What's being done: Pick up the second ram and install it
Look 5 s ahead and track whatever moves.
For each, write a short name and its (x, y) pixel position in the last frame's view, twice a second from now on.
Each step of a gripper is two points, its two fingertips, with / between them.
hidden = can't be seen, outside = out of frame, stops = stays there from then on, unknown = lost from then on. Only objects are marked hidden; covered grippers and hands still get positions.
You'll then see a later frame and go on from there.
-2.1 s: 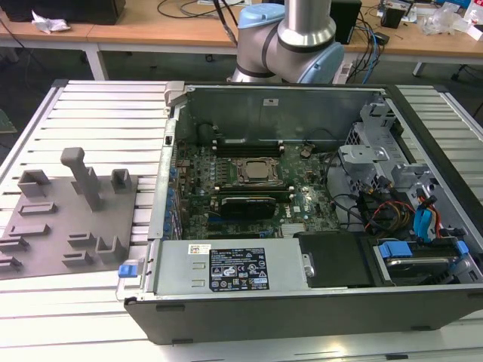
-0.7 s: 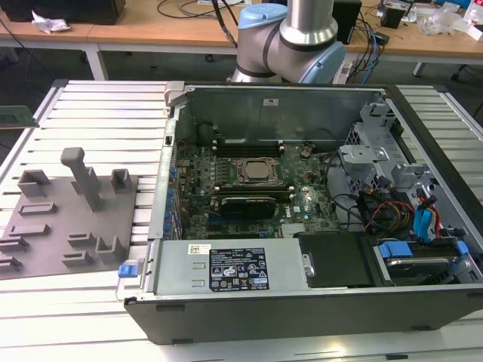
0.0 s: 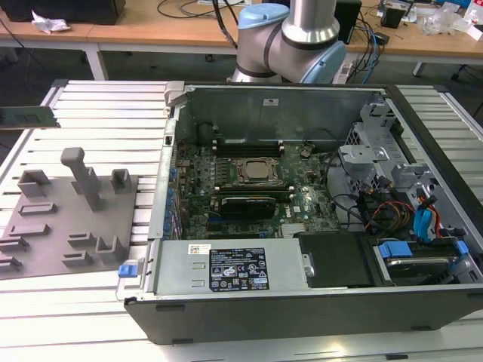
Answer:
green RAM stick: (0, 118) (3, 118) (9, 118) (19, 118) (30, 119) (40, 119) (51, 119) (62, 119) (74, 119) (87, 119) (101, 119)
black two-finger gripper: outside (5, 125)/(7, 121) (10, 125)/(12, 121) (19, 125)/(21, 121) (30, 125)/(32, 121) (42, 125)/(44, 121) (53, 125)/(55, 121) (64, 125)/(66, 121) (76, 125)/(78, 121) (89, 125)/(91, 121) (103, 125)/(105, 121)

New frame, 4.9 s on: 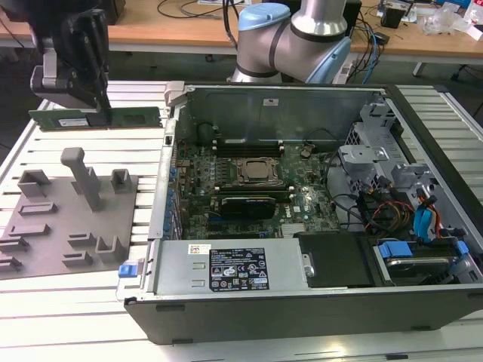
green RAM stick: (97, 119) (114, 119) (128, 119) (143, 119) (158, 119) (173, 120) (186, 120) (198, 120) (224, 120) (252, 121) (269, 121)
black two-finger gripper: (99, 125)/(100, 121) (116, 126)/(118, 121) (130, 126)/(131, 121) (145, 126)/(146, 121) (160, 126)/(161, 121) (175, 126)/(176, 121) (188, 126)/(189, 121) (201, 126)/(202, 121) (227, 126)/(227, 122) (255, 127)/(255, 122) (272, 127)/(271, 123)

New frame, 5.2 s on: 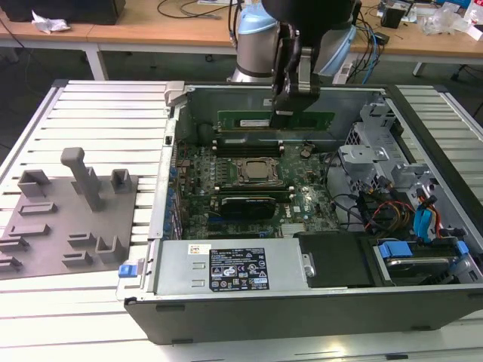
green RAM stick: (275, 121) (278, 122) (280, 123) (283, 124) (284, 126) (286, 129) (288, 131) (288, 132) (289, 134) stops
black two-finger gripper: (278, 127)/(278, 123) (281, 129)/(280, 124) (284, 130)/(283, 125) (286, 131)/(286, 126) (288, 133)/(287, 128) (289, 135)/(289, 131) (291, 137)/(290, 133) (291, 139)/(291, 134) (292, 140)/(291, 136) stops

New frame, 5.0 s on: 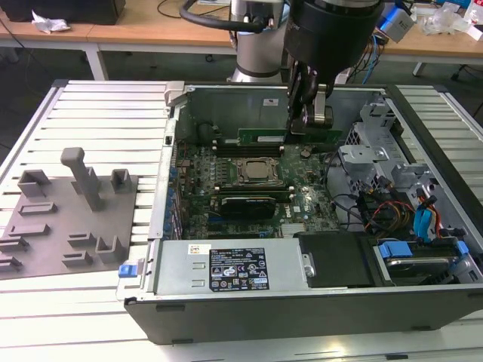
green RAM stick: (289, 137) (289, 140) (290, 142) (290, 144) (289, 144) (289, 144) (288, 144) (287, 149) (285, 153) (280, 155) (275, 158)
black two-finger gripper: (292, 143)/(291, 139) (292, 146)/(292, 141) (293, 148)/(292, 143) (293, 149)/(292, 145) (292, 149)/(292, 145) (292, 149)/(291, 145) (292, 149)/(291, 145) (290, 154)/(290, 150) (287, 158)/(287, 154) (283, 160)/(282, 155) (278, 162)/(278, 158)

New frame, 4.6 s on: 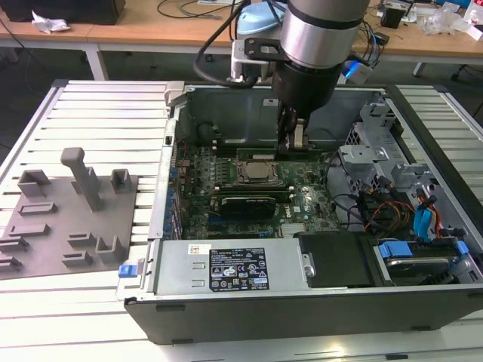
green RAM stick: (278, 155) (275, 159) (271, 162) (267, 165) (263, 169) (261, 173) (259, 176) (257, 180) (256, 182) stops
black two-finger gripper: (282, 160)/(281, 155) (277, 163)/(277, 159) (272, 166)/(272, 162) (267, 169)/(267, 165) (263, 173)/(263, 169) (262, 176)/(262, 172) (261, 179)/(261, 176) (259, 183)/(259, 180) (258, 185)/(258, 182) stops

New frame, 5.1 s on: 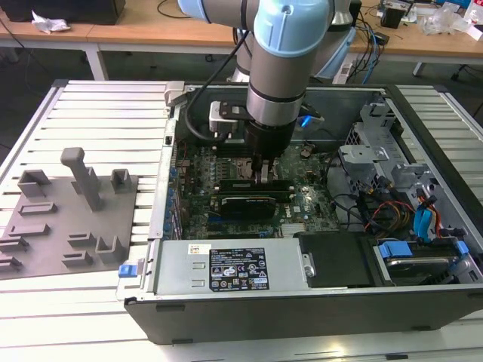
black two-finger gripper: (257, 187)/(257, 184) (257, 187)/(257, 184) (257, 188)/(257, 185) (257, 188)/(257, 185) (257, 189)/(257, 185) (257, 189)/(257, 185) (257, 186)/(257, 182) (258, 179)/(258, 172) (259, 173)/(259, 165) (260, 169)/(260, 162) (271, 172)/(270, 167)

